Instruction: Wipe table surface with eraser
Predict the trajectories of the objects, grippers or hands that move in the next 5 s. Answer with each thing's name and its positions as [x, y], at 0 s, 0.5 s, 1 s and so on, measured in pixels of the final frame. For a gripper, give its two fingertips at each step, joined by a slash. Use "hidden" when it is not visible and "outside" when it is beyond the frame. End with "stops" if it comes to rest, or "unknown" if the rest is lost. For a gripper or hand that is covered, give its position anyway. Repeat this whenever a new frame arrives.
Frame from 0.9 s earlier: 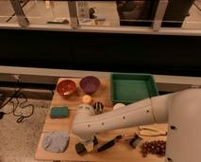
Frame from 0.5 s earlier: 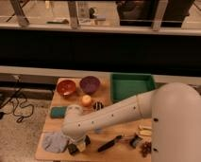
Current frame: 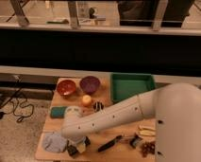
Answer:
black eraser: [79, 147] [84, 146] [84, 145] [82, 145] stops
robot's right gripper: [78, 146]/[76, 142] [84, 146]/[82, 141] [84, 145]/[81, 140] [81, 145]/[79, 140] [82, 145]/[80, 139] [84, 147]/[79, 137] [84, 147]/[79, 137] [83, 147]/[78, 137] [83, 147]/[78, 137] [83, 147]/[78, 138] [82, 145]/[79, 139]

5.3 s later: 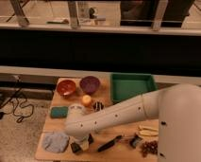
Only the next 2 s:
robot's right gripper: [84, 149]/[78, 136] [86, 153]/[76, 132] stops

